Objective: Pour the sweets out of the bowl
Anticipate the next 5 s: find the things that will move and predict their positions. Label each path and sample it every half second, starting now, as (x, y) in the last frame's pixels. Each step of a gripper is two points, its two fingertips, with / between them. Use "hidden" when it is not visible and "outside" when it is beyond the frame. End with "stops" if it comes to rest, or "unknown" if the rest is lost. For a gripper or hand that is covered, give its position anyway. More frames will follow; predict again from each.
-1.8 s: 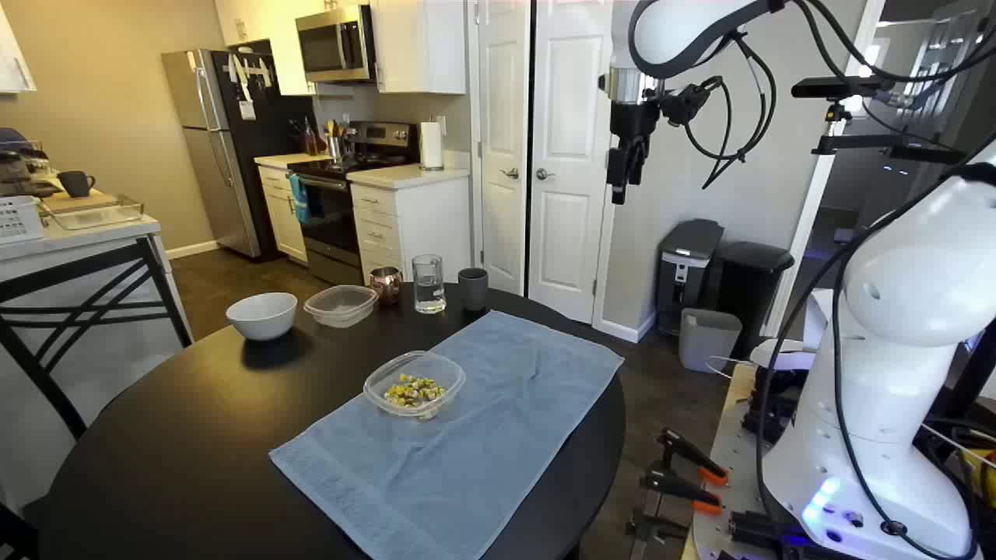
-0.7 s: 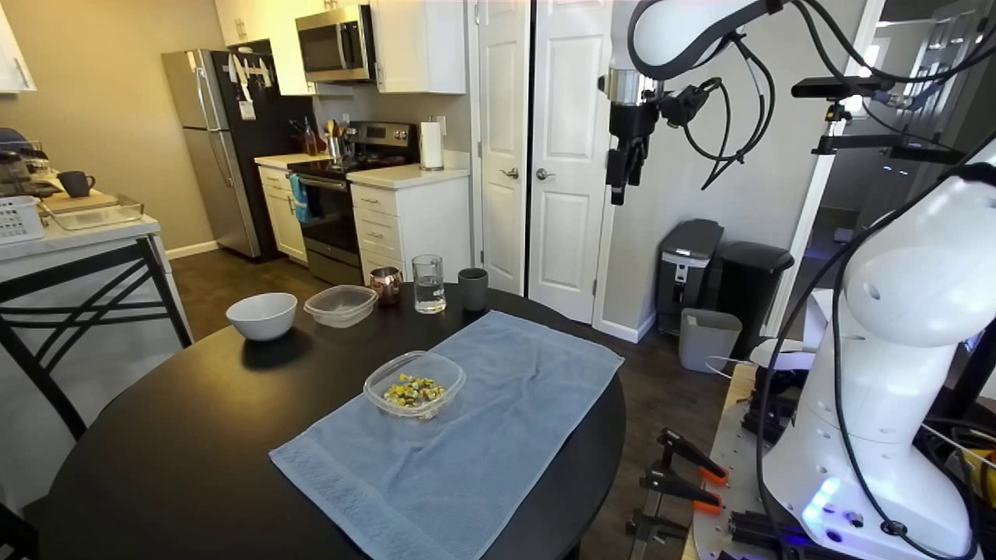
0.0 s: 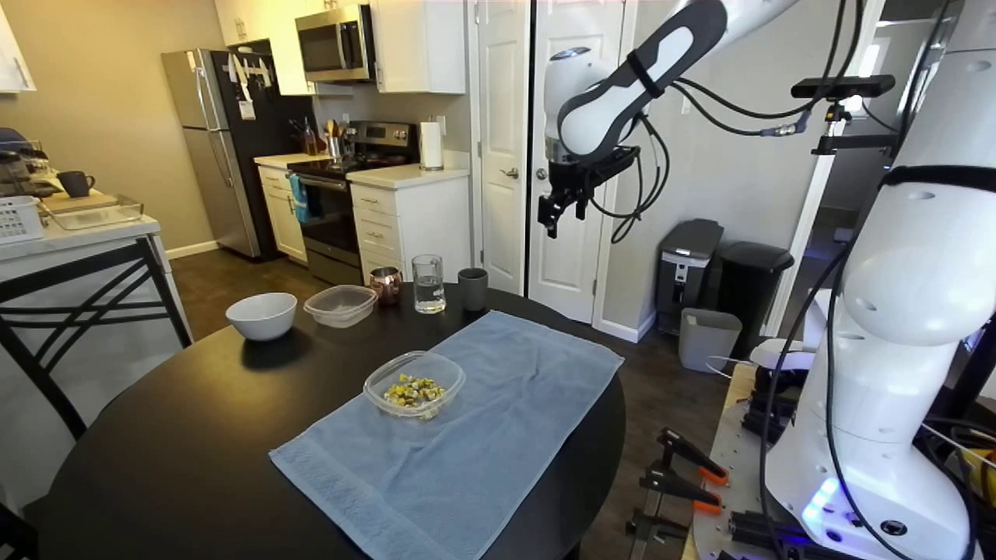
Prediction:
gripper: (580, 219)/(554, 236) (529, 231)/(497, 242) (485, 245)/(452, 248) (483, 251)/(451, 254) (476, 254)/(441, 256) (431, 287)/(390, 285) (410, 304)/(370, 302) (406, 320)/(370, 322) (411, 363)/(378, 365) (409, 363)/(385, 363) (401, 364)/(392, 364)

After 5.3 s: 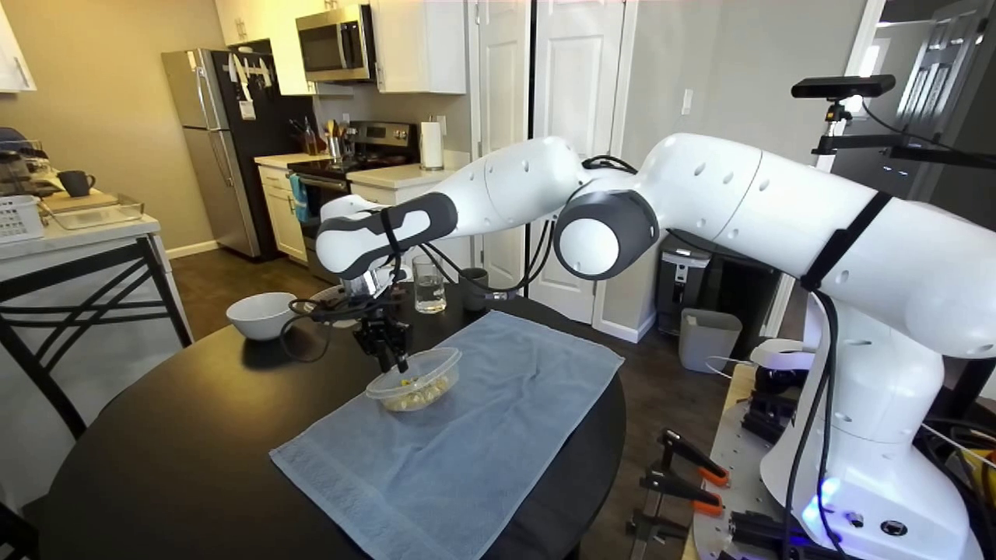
clear plastic bowl: (414, 381) (421, 387) (422, 387) (423, 386) (428, 383) (429, 361) (421, 315) (413, 292) (405, 282) (397, 271) (399, 274)
yellow wrapped sweets: (417, 392) (421, 392) (422, 392) (424, 391) (430, 387) (430, 365) (420, 324) (411, 303) (403, 292) (396, 281) (399, 285)
gripper: (404, 369)/(390, 369) (412, 367)/(384, 366) (412, 366)/(380, 366) (408, 383)/(387, 383) (405, 381)/(400, 381) (404, 359)/(402, 359) (395, 308)/(393, 308) (381, 275)/(379, 274) (371, 259)/(369, 258) (371, 277)/(369, 277) (389, 309)/(387, 309)

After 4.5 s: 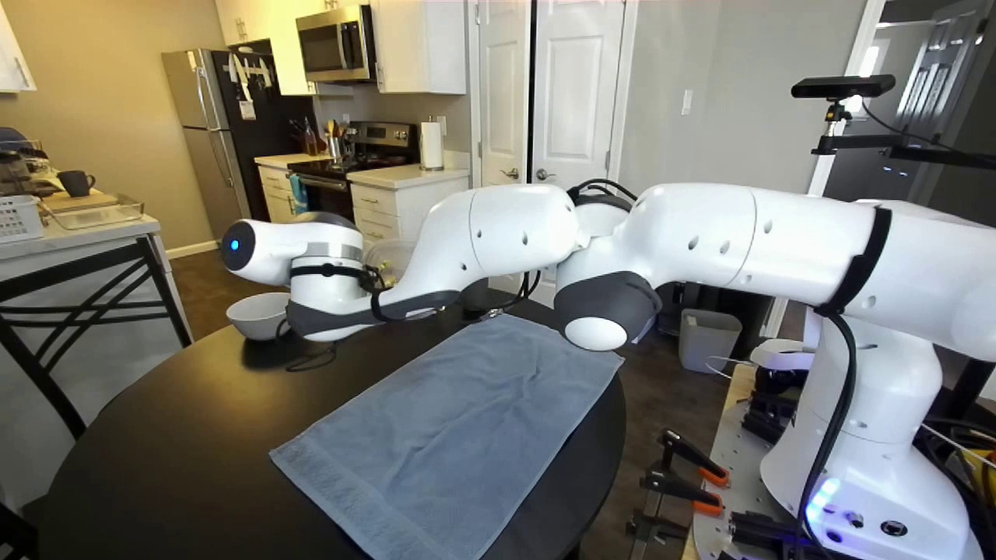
clear plastic bowl: (397, 271) (399, 274) (401, 277) (407, 268) (412, 259) (419, 252) (433, 253) (442, 250) (458, 246) (470, 244) (473, 250)
yellow wrapped sweets: (395, 280) (399, 285) (403, 291) (407, 285) (411, 279) (416, 282) (423, 324) (427, 362) (427, 366) stops
gripper: (373, 280)/(371, 280) (390, 309)/(388, 310) (384, 292)/(382, 292) (388, 290)/(386, 291) (381, 279)/(379, 280) (402, 253)/(400, 253) (410, 245)/(408, 245) (420, 232)/(418, 231) (444, 222)/(442, 221) (446, 226)/(444, 225) (451, 236)/(450, 235)

